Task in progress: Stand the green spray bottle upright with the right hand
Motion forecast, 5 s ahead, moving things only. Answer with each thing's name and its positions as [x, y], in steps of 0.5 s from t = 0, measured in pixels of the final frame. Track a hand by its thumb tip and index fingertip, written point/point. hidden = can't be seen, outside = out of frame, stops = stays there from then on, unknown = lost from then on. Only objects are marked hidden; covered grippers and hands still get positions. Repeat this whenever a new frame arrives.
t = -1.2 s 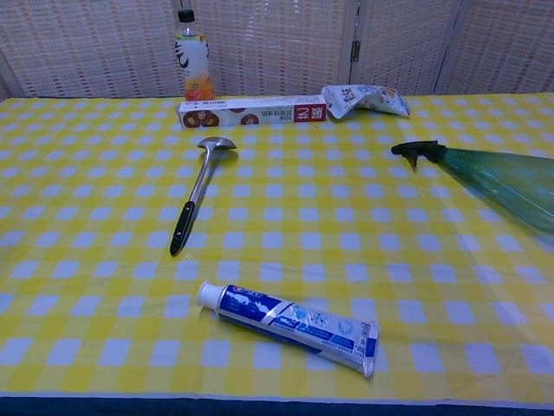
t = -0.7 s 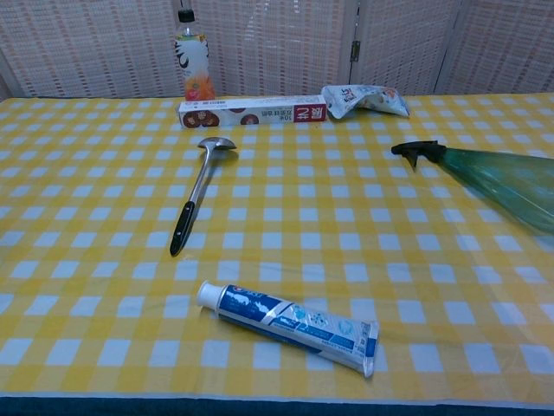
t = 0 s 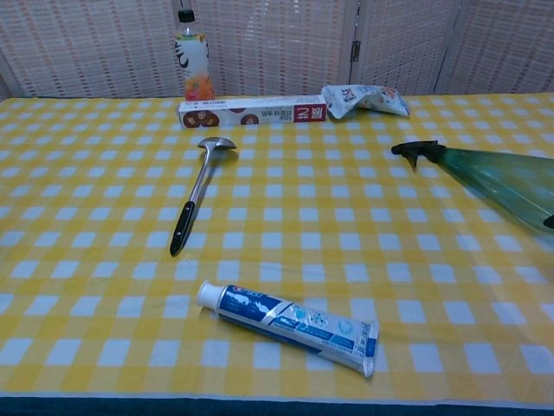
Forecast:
green spray bottle: [509, 180] [508, 173] [510, 163] [509, 166] [509, 166] [509, 166] [509, 166] [510, 167] [512, 157] [512, 120] [497, 90]
right robot hand: [544, 223]/[552, 186] outside outside outside outside [489, 153]/[466, 125] [480, 163]/[461, 143] [475, 177]/[457, 157] [478, 161]/[462, 139] [483, 109]/[472, 82] [485, 61]/[485, 29]

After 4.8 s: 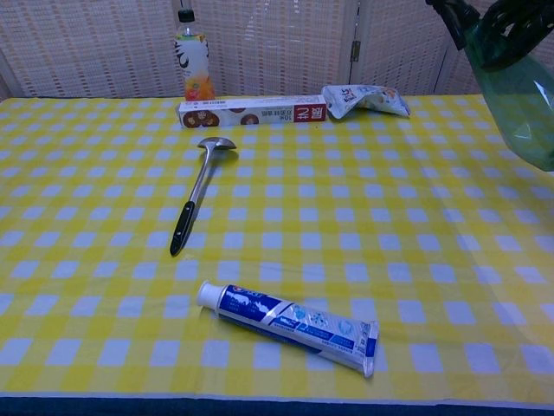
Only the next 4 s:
green spray bottle: [511, 87] [477, 94] [456, 108] [459, 115] [464, 114] [455, 114] [448, 114] stops
right robot hand: [485, 67]/[478, 36] [486, 52]/[497, 18] [475, 61]/[496, 24] [472, 74]/[494, 26] [479, 70]/[498, 14] [472, 62]/[487, 4] [496, 57]/[510, 4] [550, 55]/[552, 4] outside

